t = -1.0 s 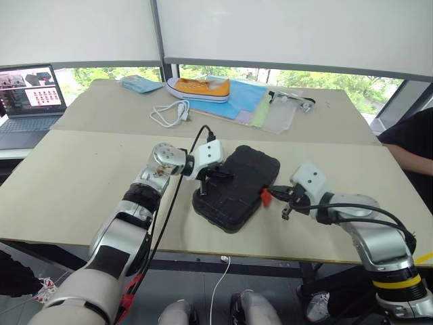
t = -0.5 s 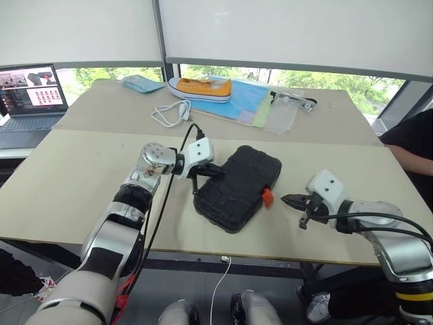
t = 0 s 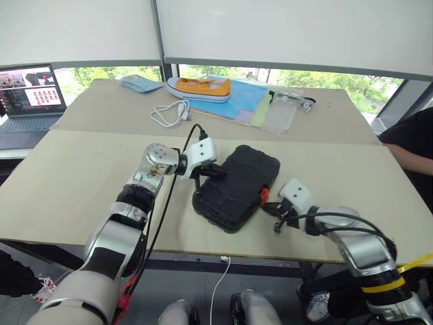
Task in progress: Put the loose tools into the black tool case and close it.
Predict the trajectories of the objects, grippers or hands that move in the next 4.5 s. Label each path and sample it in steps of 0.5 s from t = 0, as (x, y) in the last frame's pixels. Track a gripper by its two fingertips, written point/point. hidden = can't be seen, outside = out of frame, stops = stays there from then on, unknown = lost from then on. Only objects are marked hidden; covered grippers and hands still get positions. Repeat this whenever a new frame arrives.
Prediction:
right gripper: (262, 207)/(262, 205) (274, 190)/(274, 188) (270, 194)/(270, 192) (277, 201)/(277, 199) (271, 206)/(272, 205) (267, 203)/(267, 201) (269, 199)/(270, 197) (267, 195)/(269, 193) (266, 192)/(267, 190) (264, 190)/(265, 188)

